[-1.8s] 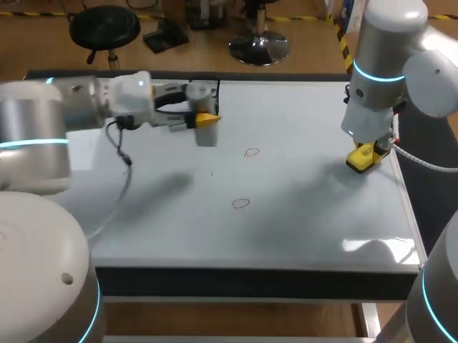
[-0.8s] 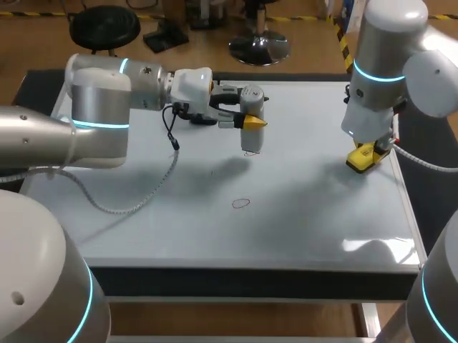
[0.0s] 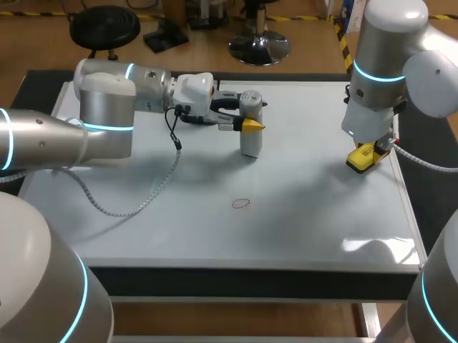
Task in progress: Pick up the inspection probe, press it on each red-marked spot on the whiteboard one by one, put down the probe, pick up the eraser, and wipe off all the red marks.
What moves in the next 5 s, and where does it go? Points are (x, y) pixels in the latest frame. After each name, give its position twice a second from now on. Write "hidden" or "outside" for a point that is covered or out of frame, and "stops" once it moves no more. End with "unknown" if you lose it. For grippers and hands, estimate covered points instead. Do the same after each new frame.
gray inspection probe: (251, 124) (252, 123) (253, 123) (252, 120) (253, 121) (253, 121) (253, 121) (253, 110) (253, 85) (252, 62) (249, 52)
robot's left gripper: (260, 112) (262, 112) (262, 112) (261, 109) (263, 110) (263, 111) (263, 110) (263, 99) (263, 75) (262, 50) (259, 39)

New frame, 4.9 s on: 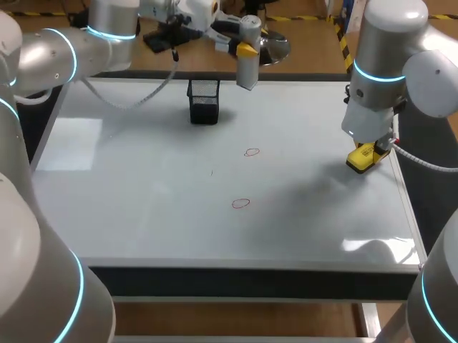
yellow whiteboard eraser: (368, 155) (368, 155) (346, 153) (310, 149) (275, 148) (248, 148) (238, 148) (246, 149) (261, 148) (277, 146) (302, 147)
robot's right gripper: (369, 153) (369, 153) (364, 150) (318, 147) (274, 145) (244, 145) (238, 147) (244, 148) (263, 147) (277, 145) (317, 137)

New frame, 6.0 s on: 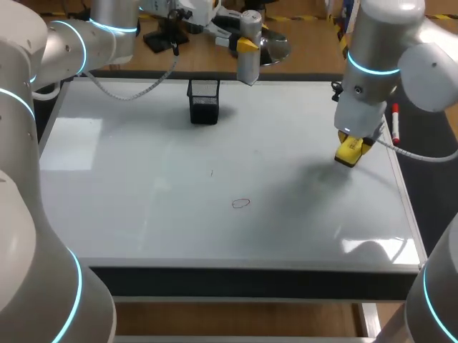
gray inspection probe: (250, 48) (250, 51) (252, 61) (251, 87) (248, 120) (244, 146) (244, 167) (242, 177) (242, 179) (242, 179) (239, 176)
robot's left gripper: (259, 36) (259, 36) (261, 51) (261, 77) (255, 113) (254, 144) (253, 160) (252, 169) (252, 172) stops

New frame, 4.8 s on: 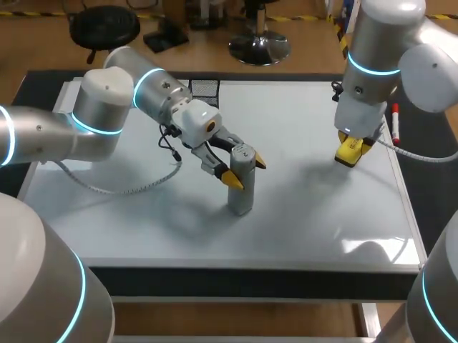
gray inspection probe: (242, 179) (236, 171) (230, 162) (203, 143) (177, 124) (156, 108) (148, 101) (143, 97) stops
yellow whiteboard eraser: (353, 149) (353, 149) (353, 149) (353, 149) (353, 149) (353, 149) (353, 149) (353, 149) (332, 159) (312, 169) (283, 184)
robot's left gripper: (252, 173) (251, 173) (238, 155) (211, 130) (184, 117) (161, 101) (152, 89) stops
robot's right gripper: (355, 146) (355, 146) (355, 146) (355, 146) (355, 146) (355, 146) (355, 146) (355, 146) (354, 145) (324, 154) (284, 181)

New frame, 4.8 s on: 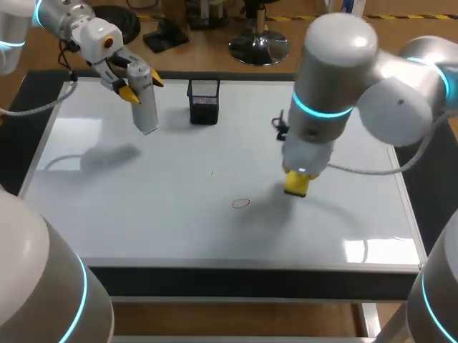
yellow whiteboard eraser: (299, 175) (258, 197) (233, 201) (223, 202) (232, 202) (247, 199) (262, 195) (268, 176) (270, 175) (272, 156) (271, 130)
robot's right gripper: (302, 172) (259, 195) (230, 199) (221, 201) (230, 202) (252, 201) (264, 197) (268, 176) (270, 174) (272, 156) (272, 128)

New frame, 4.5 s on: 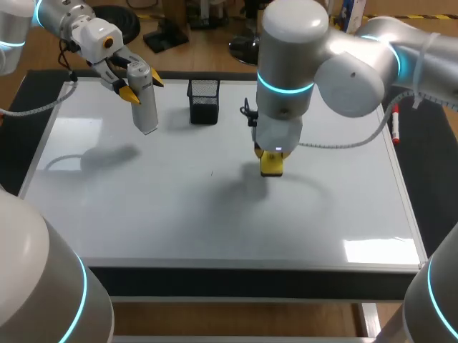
yellow whiteboard eraser: (272, 156) (271, 130) (267, 124) (262, 119) (258, 113) stops
robot's right gripper: (272, 156) (272, 128) (266, 113) (260, 108) (257, 111) (258, 110) (270, 103) (285, 87) (285, 65) (287, 52) (287, 52)

